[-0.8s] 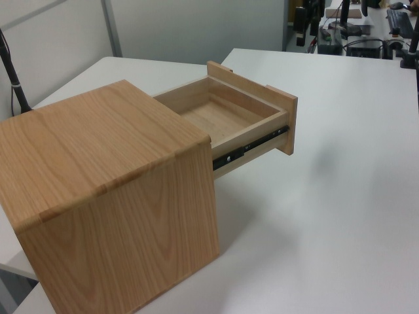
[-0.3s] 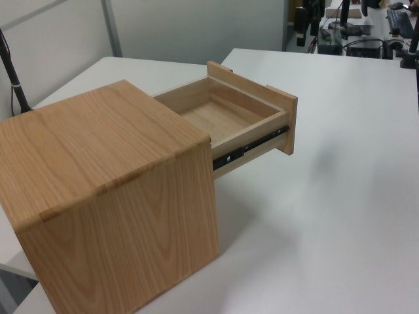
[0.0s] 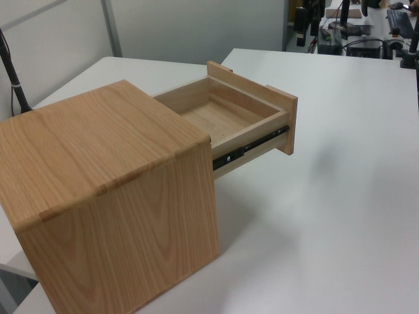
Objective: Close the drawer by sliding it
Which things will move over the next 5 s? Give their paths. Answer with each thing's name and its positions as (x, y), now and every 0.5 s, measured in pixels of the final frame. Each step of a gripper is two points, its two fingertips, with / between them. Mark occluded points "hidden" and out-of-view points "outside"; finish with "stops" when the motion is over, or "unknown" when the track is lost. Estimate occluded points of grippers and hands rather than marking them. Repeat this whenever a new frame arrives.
wooden drawer: (221, 119) (221, 119) (221, 119) (221, 119) (212, 123) (187, 134) (160, 146) (146, 152) hidden hidden hidden
gripper: (314, 37)/(302, 46) (314, 47)/(314, 51) (311, 60)/(311, 60) (280, 84)/(281, 84) (255, 95)/(255, 95) (229, 116)/(229, 116) (198, 136)/(198, 136) (186, 142)/(186, 142) (177, 142)/(177, 142) (178, 140)/(178, 141) (241, 92)/(242, 94)

